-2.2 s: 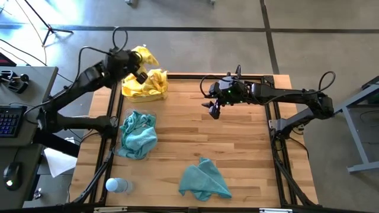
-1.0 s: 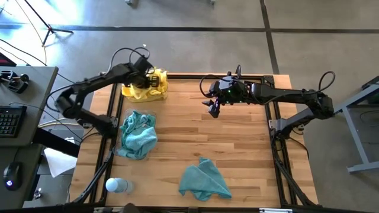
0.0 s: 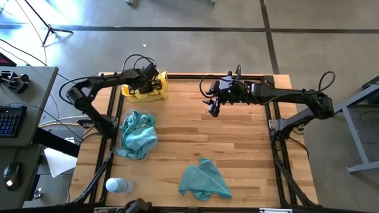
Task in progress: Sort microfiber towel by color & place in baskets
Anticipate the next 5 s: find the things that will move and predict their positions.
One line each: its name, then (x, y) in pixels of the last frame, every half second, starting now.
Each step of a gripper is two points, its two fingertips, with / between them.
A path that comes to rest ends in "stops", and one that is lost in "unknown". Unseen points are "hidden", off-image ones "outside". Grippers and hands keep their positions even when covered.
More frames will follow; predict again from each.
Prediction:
robot's left gripper: (148, 91)/(148, 91) (147, 92)/(150, 92) (144, 85)/(147, 84) (136, 83)/(139, 82) (140, 94)/(143, 94) (139, 92)/(143, 91) (137, 85)/(140, 85) (152, 107)/(154, 110) (153, 123)/(153, 126) (152, 126)/(152, 129) (154, 127)/(155, 130)
robot's right gripper: (203, 101)/(207, 95) (203, 101)/(206, 95) (203, 101)/(206, 95) (203, 101)/(206, 95) (203, 101)/(206, 95) (204, 102)/(207, 95) (205, 107)/(209, 101) (195, 120)/(199, 113) (192, 149)/(197, 142) (200, 172)/(207, 167) (202, 174)/(204, 172)

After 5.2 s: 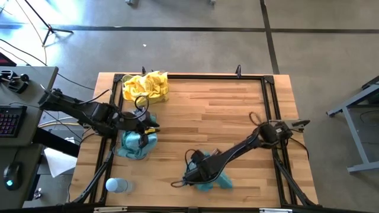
teal microfiber towel: (207, 174) (206, 146) (212, 131) (208, 127) (205, 125) (192, 123) (154, 124) (139, 126) stops
robot's left gripper: (159, 127)/(159, 131) (175, 129)/(176, 138) (188, 121)/(190, 131) (209, 117)/(211, 127) (209, 118)/(213, 128) (199, 118)/(199, 118) (145, 113)/(145, 113) (138, 119)/(138, 119) (146, 129)/(146, 129) (145, 124)/(147, 125) (143, 122)/(147, 122)
robot's right gripper: (206, 165)/(207, 164) (214, 142)/(214, 142) (222, 133)/(222, 133) (214, 126)/(214, 126) (212, 126)/(212, 126) (215, 125)/(215, 120) (217, 126)/(217, 118) stops

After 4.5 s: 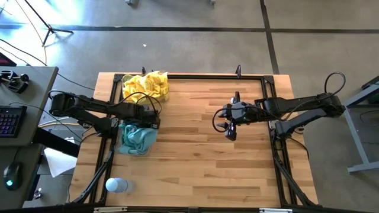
robot's left gripper: (145, 124)/(147, 125) (143, 122)/(147, 122) (139, 120)/(143, 120) (139, 119)/(144, 119) (136, 122)/(145, 122) (128, 118)/(138, 119) (127, 119)/(137, 118) (123, 119)/(133, 119) (122, 111)/(132, 110) (131, 118)/(141, 117) (139, 127)/(148, 126)

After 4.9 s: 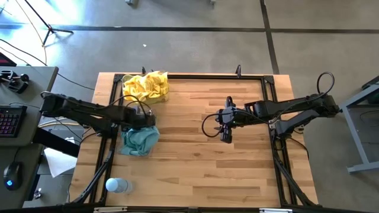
robot's left gripper: (140, 127)/(149, 126) (133, 121)/(143, 119) (137, 120)/(147, 118) (135, 139)/(145, 136) (138, 141)/(147, 138) (131, 133)/(142, 131) (133, 126)/(142, 130) (152, 116)/(152, 117) (159, 125)/(159, 125) (153, 124)/(153, 124) (151, 125)/(151, 125)
robot's right gripper: (215, 128)/(216, 121) (215, 128)/(216, 121) (215, 128)/(216, 121) (213, 128)/(215, 121) (212, 128)/(214, 121) (212, 128)/(213, 120) (209, 126)/(212, 119) (208, 119)/(212, 114) stops

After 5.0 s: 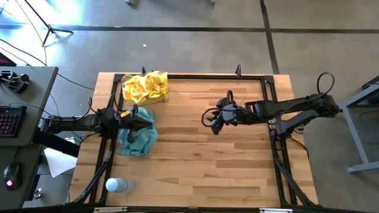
robot's right gripper: (208, 118)/(212, 114) (215, 120)/(215, 120) (215, 132)/(215, 132) (230, 127)/(230, 127) (237, 123)/(237, 123) stops

